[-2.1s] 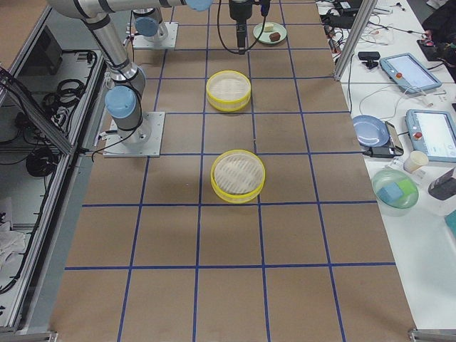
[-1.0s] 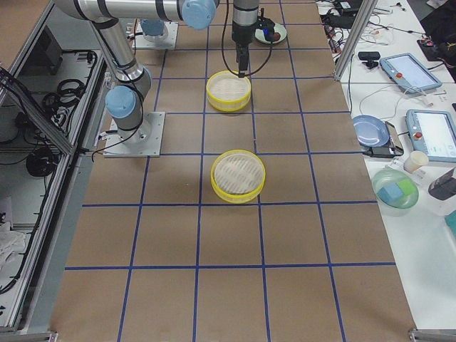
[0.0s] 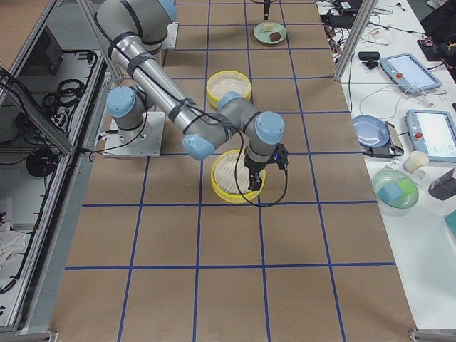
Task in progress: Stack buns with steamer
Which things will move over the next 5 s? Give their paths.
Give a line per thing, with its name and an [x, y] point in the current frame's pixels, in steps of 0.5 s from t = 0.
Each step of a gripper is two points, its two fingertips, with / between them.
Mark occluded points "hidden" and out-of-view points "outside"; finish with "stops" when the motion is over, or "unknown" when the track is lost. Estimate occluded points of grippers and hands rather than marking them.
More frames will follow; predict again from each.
yellow steamer tray: [238, 176] [238, 174] [237, 172] [237, 166] [237, 143] [237, 121] [237, 113] [241, 107] [246, 98] [243, 89] [239, 85]
robot's left gripper: [266, 14]/[266, 20] [265, 24]/[265, 29] [264, 25]/[264, 26] [265, 22]/[265, 23] [258, 37]/[258, 37] [233, 60]/[233, 61] [219, 70]/[219, 71] [224, 65]/[226, 70] [249, 35]/[251, 42] [260, 17]/[261, 25] [268, 23]/[269, 31]
robot's right gripper: [246, 166]/[250, 187] [245, 186]/[249, 203] [245, 195]/[245, 199] [242, 183]/[242, 186] [238, 157]/[238, 160] [243, 133]/[244, 135] [242, 132]/[243, 134] [244, 132]/[244, 133] [248, 115]/[248, 116] [243, 98]/[243, 100] [236, 96]/[236, 98]

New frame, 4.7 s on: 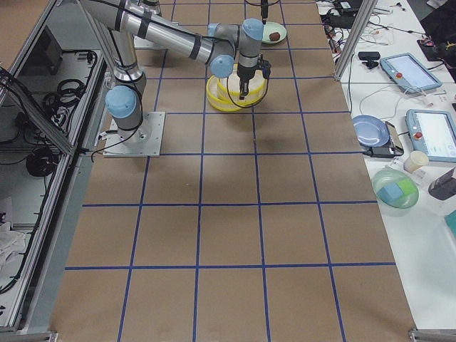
yellow steamer tray: [242, 85] [238, 84] [234, 83] [230, 81] stops
brown bun: [274, 36] [274, 36] [274, 36] [274, 36] hidden hidden hidden hidden hidden [215, 80] [214, 78]
robot's left gripper: [263, 17]/[264, 25] [269, 25]/[271, 33] [269, 29]/[272, 36] [270, 35]/[271, 39] [269, 33]/[269, 34] [260, 27]/[261, 28] [247, 38]/[248, 39] [226, 56]/[227, 57] [213, 66]/[214, 68] [225, 52]/[230, 59] [245, 17]/[247, 27]
robot's right gripper: [240, 97]/[241, 99] [234, 95]/[235, 96] [232, 95]/[232, 96] [234, 93]/[234, 94] [234, 94]/[234, 95] [232, 97]/[233, 98] [231, 95]/[232, 100] [236, 73]/[240, 86] [246, 41]/[250, 53] [245, 27]/[246, 40] [247, 26]/[245, 40]

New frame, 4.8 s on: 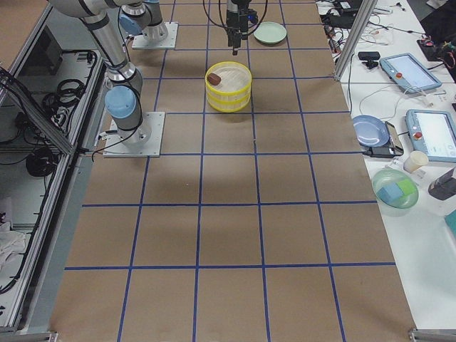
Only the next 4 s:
robot's left gripper: [241, 32]/[244, 41] outside/[246, 5] outside stops

